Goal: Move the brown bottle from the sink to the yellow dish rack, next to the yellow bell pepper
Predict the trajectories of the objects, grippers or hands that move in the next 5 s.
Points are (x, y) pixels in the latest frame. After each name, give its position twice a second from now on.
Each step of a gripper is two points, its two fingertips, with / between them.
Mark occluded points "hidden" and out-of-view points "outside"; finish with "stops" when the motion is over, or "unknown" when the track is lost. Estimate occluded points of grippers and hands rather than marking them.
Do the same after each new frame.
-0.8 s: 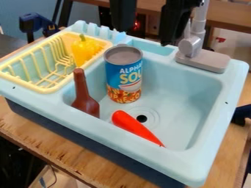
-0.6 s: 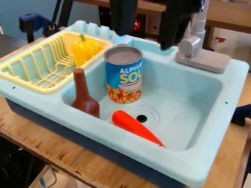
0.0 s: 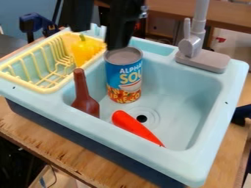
brown bottle: (85, 102) (85, 102) (85, 102) (85, 102) (84, 100) (85, 63) (76, 29) (55, 6) (49, 14) (56, 23) (64, 31)
black robot gripper: (82, 31)/(114, 48) (60, 55)/(87, 73) (60, 67)/(85, 80) (67, 77)/(86, 88) (70, 82)/(82, 88) (69, 39)/(81, 44) (68, 13)/(80, 17) outside outside outside (52, 11)/(62, 14)

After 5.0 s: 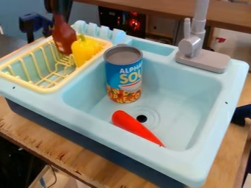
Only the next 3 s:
brown bottle: (64, 31) (65, 38) (65, 41) stops
black robot gripper: (52, 11)/(62, 14) (53, 18)/(63, 21) (54, 20)/(67, 22) (53, 14)/(72, 16) outside (134, 43)/(162, 54) (138, 47)/(167, 58)

